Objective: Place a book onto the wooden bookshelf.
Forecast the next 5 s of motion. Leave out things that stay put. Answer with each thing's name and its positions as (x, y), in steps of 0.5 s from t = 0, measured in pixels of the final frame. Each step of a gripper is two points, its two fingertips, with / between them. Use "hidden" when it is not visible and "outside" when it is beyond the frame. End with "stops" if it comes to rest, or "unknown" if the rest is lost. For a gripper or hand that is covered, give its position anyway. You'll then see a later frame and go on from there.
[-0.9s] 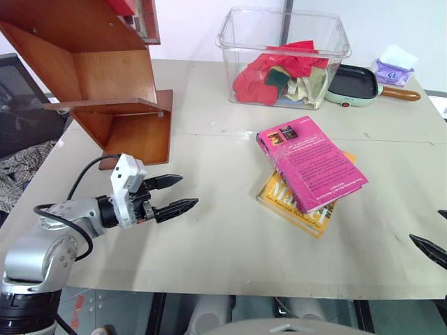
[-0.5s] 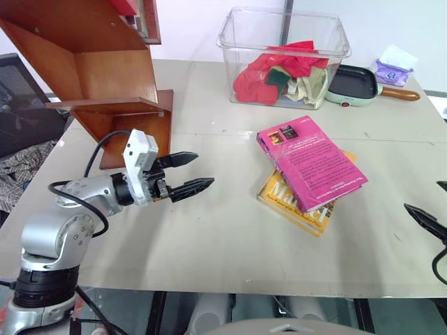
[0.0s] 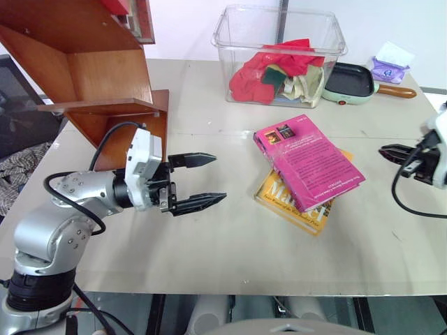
pink paperback book: (309, 161) (309, 161) (296, 164) (291, 165) (291, 165) (291, 165) (291, 163) (293, 155) (281, 123) (248, 86) (154, 64)
left gripper: (217, 158)/(227, 195) (211, 169)/(221, 205) (206, 172)/(218, 207) (199, 173)/(212, 205) (206, 174)/(219, 194) (238, 174)/(249, 170) (263, 167)/(269, 150) (265, 158)/(269, 145) (256, 125)/(259, 119) (235, 78)/(238, 88) (151, 52)/(153, 70)
right gripper: (381, 147)/(379, 151) (344, 146)/(343, 149) (328, 151)/(327, 154) (368, 157)/(358, 178) (402, 171)/(385, 211) (404, 180)/(381, 223) (405, 186)/(376, 230) (401, 184)/(371, 226) (392, 167)/(361, 210) (379, 125)/(347, 165) (361, 107)/(334, 145)

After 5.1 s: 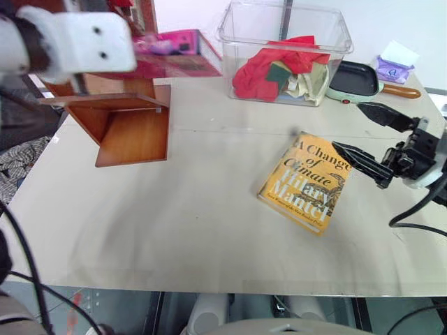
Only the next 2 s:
pink paperback book: (133, 60) (100, 84) (96, 89) stops
left gripper: (131, 47)/(133, 67) (105, 74)/(105, 92) (107, 69)/(122, 109) (134, 81)/(156, 126) (223, 146)/(242, 174)
right gripper: (357, 105)/(332, 142) (355, 107)/(334, 154) (366, 116)/(346, 165) (385, 136)/(365, 182) (413, 184)/(390, 216)

